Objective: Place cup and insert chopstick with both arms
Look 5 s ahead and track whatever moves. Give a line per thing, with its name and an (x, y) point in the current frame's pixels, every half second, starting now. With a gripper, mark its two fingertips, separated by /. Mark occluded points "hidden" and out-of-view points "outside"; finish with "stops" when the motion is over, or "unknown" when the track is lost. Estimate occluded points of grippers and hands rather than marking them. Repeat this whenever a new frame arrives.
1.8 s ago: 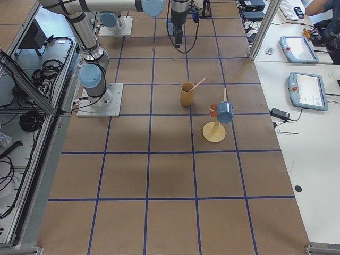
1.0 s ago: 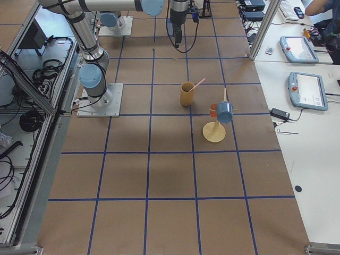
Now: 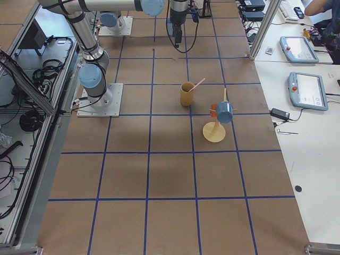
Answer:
right gripper: (177, 48)/(177, 44) (178, 50)/(178, 46) (179, 51)/(179, 48) (179, 53)/(179, 49) (188, 66)/(188, 62) (195, 79)/(195, 75) (199, 85)/(199, 81) (201, 85)/(201, 82) (202, 84)/(202, 81) (205, 80)/(204, 78) (208, 74)/(207, 72)

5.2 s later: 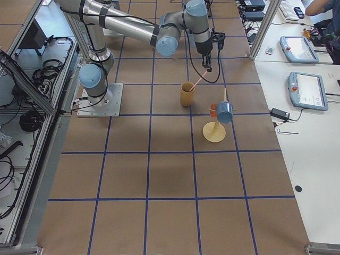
pink chopstick: (198, 82) (198, 68) (198, 54) (198, 44) (200, 38) (201, 34) (200, 35) (200, 36) (201, 41) (201, 44) (201, 44)
right gripper: (209, 71)/(209, 69) (209, 56)/(208, 54) (208, 41)/(208, 39) (207, 30)/(207, 28) (207, 24)/(206, 22) (207, 19)/(206, 17) (206, 20)/(205, 19) (205, 21)/(205, 20) (205, 21)/(204, 19) (202, 24)/(201, 21) (197, 31)/(197, 28)

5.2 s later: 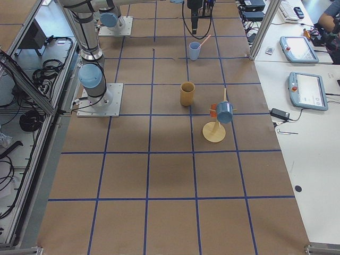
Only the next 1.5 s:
right gripper: (194, 35)/(194, 31) (188, 42)/(188, 39) (182, 50)/(182, 46) (179, 54)/(179, 50)

